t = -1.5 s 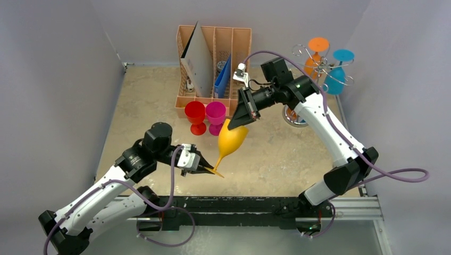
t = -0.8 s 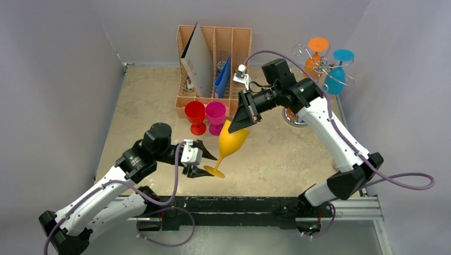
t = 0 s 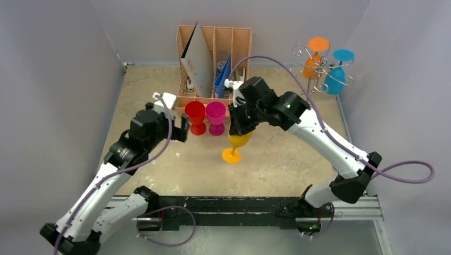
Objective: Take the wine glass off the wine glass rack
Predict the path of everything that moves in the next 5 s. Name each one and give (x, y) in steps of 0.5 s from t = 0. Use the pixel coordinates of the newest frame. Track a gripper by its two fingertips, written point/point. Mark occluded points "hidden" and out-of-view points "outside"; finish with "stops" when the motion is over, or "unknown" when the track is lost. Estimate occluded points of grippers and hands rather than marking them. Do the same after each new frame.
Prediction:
yellow wine glass: (237, 140) (220, 138) (202, 136) (198, 135) stops
robot's left gripper: (166, 117)/(189, 124) (144, 125)/(165, 120) (137, 136)/(158, 127) stops
robot's right gripper: (231, 132)/(231, 132) (202, 138)/(202, 138) (192, 135)/(192, 135) (186, 134)/(186, 134) (186, 135)/(187, 134) (181, 134)/(188, 129) (222, 131)/(237, 122) (272, 137)/(292, 137) (280, 127)/(297, 135) (288, 108)/(303, 118) (295, 102)/(309, 110)

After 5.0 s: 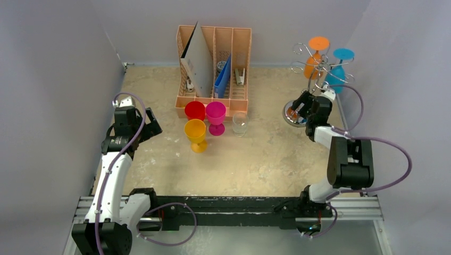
blue wine glass: (338, 73) (338, 74) (337, 75) (335, 76) (335, 77) (340, 84) (341, 94) (342, 99) stops
orange wine glass: (315, 58) (316, 59) (316, 60) (316, 60) (317, 60) (324, 65) (332, 72) (333, 75) stops
robot's right gripper: (295, 102)/(309, 110) (291, 101)/(304, 106) (293, 99)/(306, 100) (291, 98)/(298, 98) (290, 98)/(296, 99) (290, 102)/(296, 102) (289, 105)/(294, 105) (289, 106)/(299, 107) (292, 108)/(304, 110) (287, 117)/(302, 118) (292, 123)/(306, 126)

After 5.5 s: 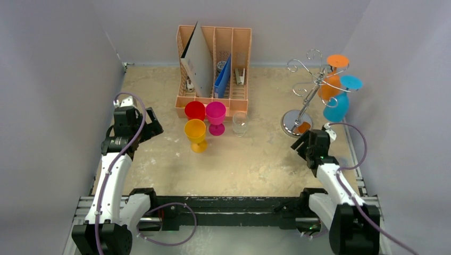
blue wine glass: (341, 100) (340, 99) (338, 95) (333, 94) (320, 88) (307, 83) (308, 86) stops
orange wine glass: (331, 78) (333, 77) (332, 75) (328, 74) (317, 69) (307, 65) stops
chrome wire glass rack: (311, 92) (311, 92) (310, 92) (307, 91) (295, 85) (285, 80) stops
robot's right gripper: (294, 144)/(305, 153) (306, 134)/(313, 143) (305, 122)/(311, 131) (303, 121)/(309, 128) (289, 117)/(296, 123) (279, 113)/(286, 119) (285, 115)/(295, 123) (285, 123)/(294, 130) (286, 127)/(296, 136) (295, 136)/(305, 145) (309, 96)/(323, 105)

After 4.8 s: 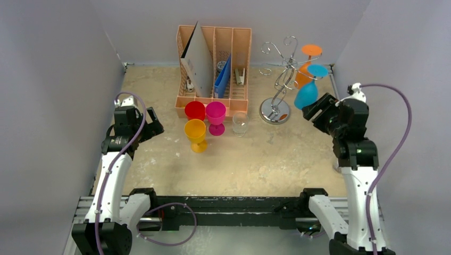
blue wine glass: (309, 88) (308, 89) (308, 89) (309, 90) (311, 89) (318, 89) (325, 87) (323, 87) (322, 89) (319, 90) (313, 86)
robot's right gripper: (304, 108)/(317, 116) (313, 75)/(329, 85) (316, 71)/(326, 79) (319, 70)/(324, 76) (319, 70)/(322, 74) (321, 70)/(323, 72) (320, 70)/(320, 70) (319, 70)/(319, 70) (322, 70)/(322, 70) (320, 74)/(320, 74) (314, 70)/(314, 70)

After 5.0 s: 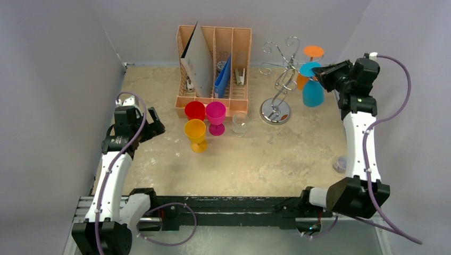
blue wine glass: (312, 86) (311, 84) (319, 83) (329, 84) (331, 89) (306, 106) (268, 127) (242, 135) (232, 132) (225, 126) (224, 127)
robot's left gripper: (143, 135)/(163, 126) (143, 135)/(163, 126) (143, 134)/(163, 126) (143, 134)/(163, 126) (151, 132)/(171, 125) (166, 121)/(181, 118) (200, 120)/(211, 123) (220, 127)/(225, 132) (229, 136)/(230, 138) (227, 138)/(227, 138) (225, 139)/(226, 141)
robot's right gripper: (314, 69)/(314, 69) (315, 67)/(315, 67) (322, 64)/(322, 64) (330, 67)/(330, 67) (334, 75)/(334, 75) (307, 100)/(307, 100) (261, 122)/(261, 122) (239, 131)/(239, 131) (231, 129)/(231, 129) (231, 133)/(232, 132) (231, 134)/(231, 134)

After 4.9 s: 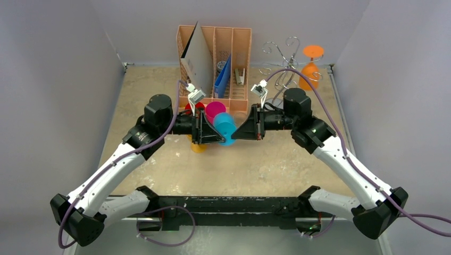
blue wine glass: (225, 128) (222, 124) (218, 123) (215, 130) (219, 145) (221, 149) (223, 149) (224, 149) (224, 149) (226, 150) (231, 148)
robot's left gripper: (225, 138)/(226, 139) (226, 137)/(227, 139) (227, 137)/(227, 137) (214, 153)/(214, 155) (209, 177)/(208, 178) (207, 180)/(207, 181) (208, 178)/(208, 179) (209, 177)/(208, 178) (211, 171)/(208, 177) (214, 162)/(206, 181) (209, 146)/(208, 172)
robot's right gripper: (231, 136)/(231, 136) (229, 132)/(229, 132) (230, 134)/(231, 132) (240, 119)/(251, 112) (227, 125)/(233, 121) (227, 130)/(228, 128) (226, 134)/(226, 134) (226, 135)/(226, 135) (227, 136)/(227, 136) (227, 139)/(227, 139) (230, 137)/(230, 137)

